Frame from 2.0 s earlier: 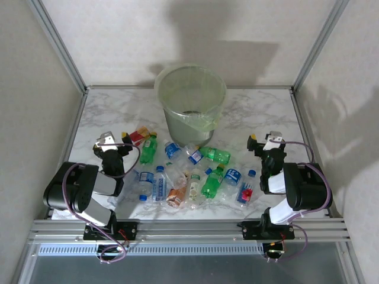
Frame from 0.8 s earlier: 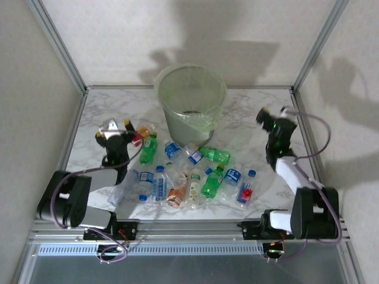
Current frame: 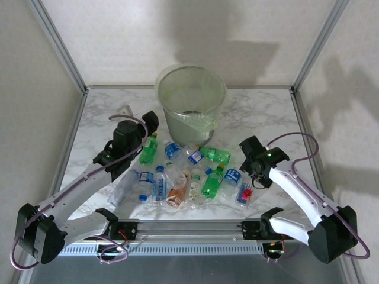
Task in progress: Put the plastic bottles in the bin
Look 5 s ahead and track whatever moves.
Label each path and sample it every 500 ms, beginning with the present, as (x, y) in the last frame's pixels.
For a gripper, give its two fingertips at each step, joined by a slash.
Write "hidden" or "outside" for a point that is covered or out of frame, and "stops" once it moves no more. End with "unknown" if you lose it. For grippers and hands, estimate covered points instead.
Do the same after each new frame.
square water bottle with red flower label: (246, 189) (246, 189) (246, 190) (249, 175) (232, 98) hidden hidden hidden hidden hidden hidden
robot's left gripper: (134, 122)/(151, 113) (137, 123)/(152, 114) (137, 123)/(152, 114) (138, 122)/(152, 113) (127, 119)/(142, 108) (114, 129)/(131, 116) (121, 128)/(142, 123) (127, 131)/(147, 129) (126, 131)/(146, 130) (124, 131)/(143, 129) (128, 133)/(144, 129)
robot's right gripper: (249, 169)/(264, 179) (242, 178)/(259, 187) (244, 182)/(256, 189) (248, 170)/(258, 176) (235, 81)/(247, 87) (203, 74)/(215, 78) (195, 76)/(214, 81) (203, 89)/(222, 94) (208, 93)/(228, 100) (208, 94)/(229, 101) (208, 96)/(229, 104)

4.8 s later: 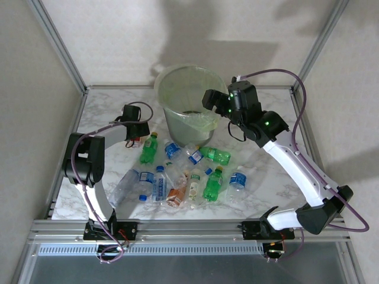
bottle with red and gold label: (137, 134) (136, 134) (136, 134) (136, 134) (131, 121) (152, 86) (175, 80) (188, 95) hidden hidden hidden
robot's left gripper: (127, 133)/(144, 129) (128, 135)/(142, 132) (129, 136)/(141, 132) (129, 136)/(140, 133) (123, 124)/(134, 120) (120, 65)/(133, 59) (181, 86)/(193, 85) (183, 92)/(196, 90) (181, 89)/(200, 87) (157, 73)/(178, 68) (135, 100)/(151, 91)
robot's right gripper: (208, 96)/(229, 103) (209, 100)/(229, 107) (210, 101)/(231, 108) (212, 100)/(232, 108) (215, 100)/(236, 107) (224, 101)/(245, 110) (231, 111)/(251, 121) (234, 115)/(255, 125) (238, 117)/(259, 128) (240, 145)/(262, 153) (235, 173)/(255, 181)

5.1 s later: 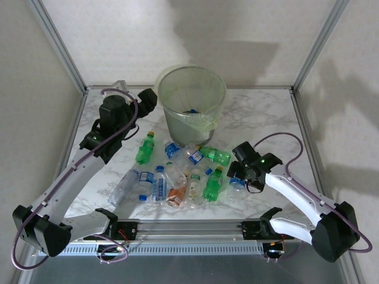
blue-label bottle with white cap: (236, 185) (235, 185) (235, 185) (235, 186) (238, 173) (237, 138) (223, 96) (202, 83) (190, 94) hidden hidden
robot's left gripper: (136, 100)/(151, 91) (138, 103)/(153, 94) (139, 104)/(154, 95) (139, 103)/(154, 95) (139, 103)/(153, 95) (136, 103)/(151, 94) (135, 103)/(150, 94) (135, 103)/(149, 93) (135, 103)/(149, 94) (135, 104)/(150, 95) (135, 108)/(149, 99)
robot's right gripper: (234, 174)/(254, 182) (230, 176)/(249, 183) (229, 177)/(245, 184) (231, 179)/(244, 184) (234, 169)/(247, 174) (238, 128)/(252, 134) (222, 79)/(236, 85) (194, 70)/(208, 73) (182, 84)/(196, 85) (180, 89)/(197, 90) (177, 82)/(196, 84)

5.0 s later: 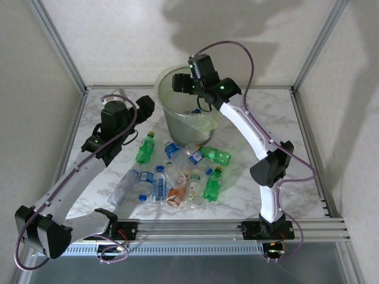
green bottle with yellow cap: (145, 149) (145, 149) (145, 149) (146, 149) (146, 149) (146, 149) (146, 149) (144, 148) (139, 130) (151, 102) (167, 80)
robot's left gripper: (134, 108)/(149, 99) (122, 127)/(138, 116) (132, 146)/(150, 136) (136, 151)/(154, 143) (139, 150)/(155, 144) (140, 148)/(154, 143) (141, 147)/(154, 142) (139, 147)/(152, 142) (132, 128)/(145, 122) (133, 87)/(147, 81) (166, 75)/(180, 71)
robot's right gripper: (177, 82)/(196, 83) (186, 86)/(208, 87) (195, 100)/(217, 102) (195, 102)/(217, 104) (195, 104)/(217, 107) (195, 105)/(217, 108) (197, 105)/(218, 108) (198, 104)/(220, 108) (200, 104)/(221, 108) (205, 101)/(226, 106) (212, 106)/(234, 111)

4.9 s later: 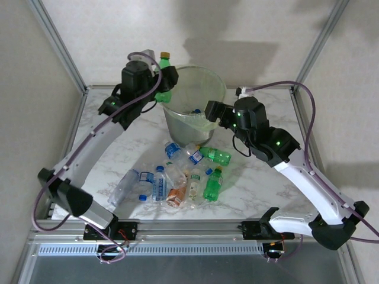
green bottle with yellow cap: (163, 79) (183, 85) (186, 90) (193, 118) hidden hidden hidden hidden hidden hidden hidden
robot's left gripper: (159, 74)/(174, 70) (179, 81)/(192, 78) (182, 85)/(196, 82) (181, 87)/(198, 83) (173, 82)/(191, 78) (120, 106)/(141, 99) (119, 163)/(138, 156) (117, 175)/(136, 166) (116, 183)/(135, 172) (113, 180)/(129, 168) (116, 182)/(130, 171)
robot's right gripper: (211, 104)/(232, 110) (212, 106)/(234, 112) (212, 107)/(234, 113) (213, 108)/(236, 113) (212, 107)/(235, 113) (200, 114)/(222, 115) (200, 116)/(223, 117) (202, 118)/(225, 119) stops

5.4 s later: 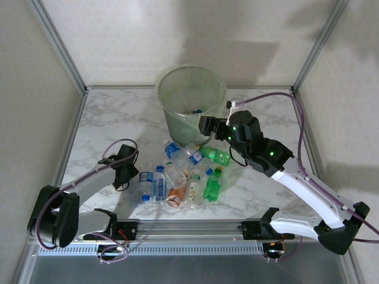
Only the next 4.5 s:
clear unlabelled bottle: (131, 186) (129, 176) (138, 146) (153, 111) (161, 100) (167, 98) (171, 96) (174, 94) (187, 88) (189, 86)
robot's left gripper: (119, 180)/(130, 172) (118, 173)/(128, 165) (122, 110)/(130, 100) (151, 91)/(155, 80) (168, 86)/(170, 76) (172, 83)/(172, 72) (175, 84)/(175, 72) (178, 83)/(178, 70) (177, 83)/(181, 65) (144, 82)/(157, 67)
robot's right gripper: (204, 118)/(227, 119) (204, 118)/(226, 119) (185, 121)/(205, 119) (169, 115)/(186, 111) (164, 112)/(182, 108) (163, 112)/(179, 108) (166, 109)/(178, 107) (169, 107)/(179, 105) (181, 99)/(192, 99) (181, 84)/(193, 86)

